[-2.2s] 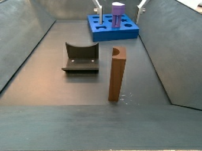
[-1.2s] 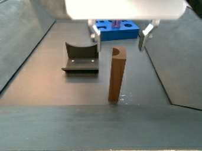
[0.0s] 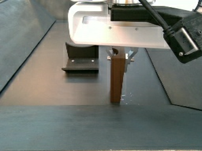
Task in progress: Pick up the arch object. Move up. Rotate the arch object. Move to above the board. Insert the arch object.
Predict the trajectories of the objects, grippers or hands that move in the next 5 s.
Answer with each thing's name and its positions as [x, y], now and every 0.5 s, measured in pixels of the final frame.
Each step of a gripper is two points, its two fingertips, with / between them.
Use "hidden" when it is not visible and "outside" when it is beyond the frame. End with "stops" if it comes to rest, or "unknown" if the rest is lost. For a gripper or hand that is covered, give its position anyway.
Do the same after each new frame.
brown arch peg: [117, 74] [117, 74] [119, 66] [123, 46] [126, 28] [128, 12] [129, 10] [128, 24] [126, 39] [125, 44] [125, 44]
gripper: [112, 69]/[127, 70] [112, 68]/[127, 69] [113, 62]/[129, 62] [116, 41]/[133, 42] [123, 14]/[139, 15] outside outside [124, 16]/[136, 15] [122, 34]/[133, 34] [114, 33]/[138, 34] [116, 13]/[144, 14]

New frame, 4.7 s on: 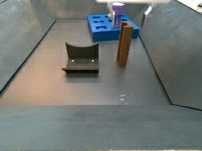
brown arch peg: [125, 44] [125, 44] [125, 44] [125, 44] [125, 44] [125, 44] [125, 44] [124, 43] [128, 29] [132, 13] hidden
gripper: [115, 25]/[141, 25] [117, 13]/[144, 15] [118, 12]/[144, 17] [120, 11]/[142, 18] [124, 10]/[138, 19] [127, 10]/[134, 19] [127, 22]/[132, 32] [126, 35]/[128, 40] [129, 21]/[131, 25] outside/[137, 3] outside

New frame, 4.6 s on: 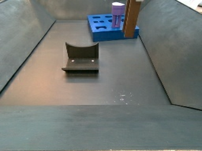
brown arch peg: [133, 10] hidden hidden hidden hidden hidden hidden [101, 1] [101, 6] [101, 10] [101, 14]
gripper: outside outside outside outside outside outside outside outside outside [97, 3]/[105, 3] [95, 5]/[104, 5]

